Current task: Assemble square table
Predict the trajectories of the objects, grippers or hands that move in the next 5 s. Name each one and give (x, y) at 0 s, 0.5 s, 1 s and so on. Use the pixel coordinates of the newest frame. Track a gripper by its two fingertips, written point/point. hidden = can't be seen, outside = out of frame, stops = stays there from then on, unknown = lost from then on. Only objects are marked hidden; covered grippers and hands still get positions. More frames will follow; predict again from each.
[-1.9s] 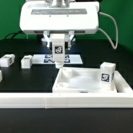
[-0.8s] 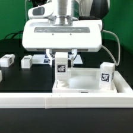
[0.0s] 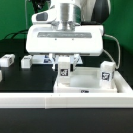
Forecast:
white table leg: (64, 72) (64, 72) (64, 73) (64, 73) (64, 73) (64, 73) (64, 73) (66, 72) (66, 72) (67, 72) (68, 72)
white square tabletop: (86, 81) (86, 81) (86, 80) (86, 80) (86, 80) (86, 80) (86, 80) (87, 80) (88, 80) (89, 80) (91, 80)
white table leg: (107, 76) (107, 75) (107, 75) (107, 75) (107, 75) (107, 75) (107, 75) (109, 74) (109, 74) (111, 74) (113, 75)
gripper: (58, 71)/(69, 71) (59, 71)/(70, 72) (53, 72)/(77, 73) (52, 68)/(77, 68) (49, 59)/(74, 59) (54, 64)/(79, 62) (51, 68)/(76, 65) (57, 68)/(75, 66) (60, 67)/(72, 67) (60, 67)/(70, 67) (66, 67)/(73, 69)

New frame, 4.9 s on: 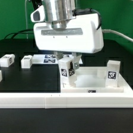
white table leg: (68, 72) (70, 72) (70, 72) (70, 72) (71, 73) (71, 73) (72, 73) (70, 73) stops
gripper: (65, 67)/(73, 68) (71, 67)/(75, 70) (66, 66)/(80, 70) (61, 68)/(83, 69) (62, 68)/(87, 67) (60, 69)/(84, 67) (66, 68)/(77, 67) (65, 68)/(76, 68) (67, 68)/(75, 70) (69, 68)/(74, 70) (64, 67)/(81, 70)

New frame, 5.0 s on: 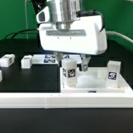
gripper: (64, 67)/(81, 70) (59, 68)/(83, 68) (59, 70)/(84, 68) (58, 71)/(81, 67) (64, 70)/(74, 68) (64, 70)/(75, 69) (65, 69)/(75, 69) (66, 68)/(73, 70) (63, 67)/(80, 71) (59, 68)/(83, 69) (59, 69)/(84, 68)

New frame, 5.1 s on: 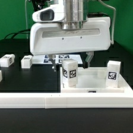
gripper: (59, 70)/(84, 68) (61, 70)/(79, 68) (65, 70)/(75, 68) (65, 69)/(76, 69) (66, 69)/(75, 70) (68, 68)/(74, 71) (66, 68)/(78, 72) (60, 69)/(82, 71) (61, 70)/(86, 69) (59, 70)/(83, 68) (64, 70)/(78, 69)

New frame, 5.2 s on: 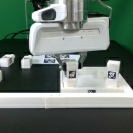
gripper: (65, 70)/(76, 69) (65, 70)/(76, 69) (64, 69)/(74, 70) (65, 69)/(71, 71) (66, 68)/(70, 71) (61, 68)/(78, 71) (60, 68)/(84, 70) (56, 69)/(81, 69) (63, 69)/(74, 69) (63, 69)/(74, 69) (64, 68)/(72, 70)

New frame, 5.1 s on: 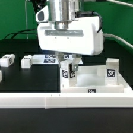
white table leg: (69, 74) (68, 74) (69, 75) (69, 75) (69, 75) (69, 75) (69, 75) (69, 75) (62, 75) (61, 75) (61, 75)
white square tabletop: (91, 79) (90, 79) (90, 80) (90, 80) (90, 80) (90, 80) (90, 80) (90, 80) (85, 81) stops
white table leg: (112, 73) (111, 73) (111, 75) (111, 75) (111, 75) (111, 75) (111, 75) (112, 75) (106, 77) (105, 77) (105, 77)
gripper: (65, 68)/(72, 70) (65, 68)/(69, 70) (63, 68)/(75, 72) (58, 69)/(80, 70) (56, 69)/(81, 69) (56, 70)/(80, 69) (63, 70)/(74, 69) (64, 69)/(75, 70) (58, 68)/(67, 70) (56, 67)/(74, 70) (57, 60)/(81, 62)

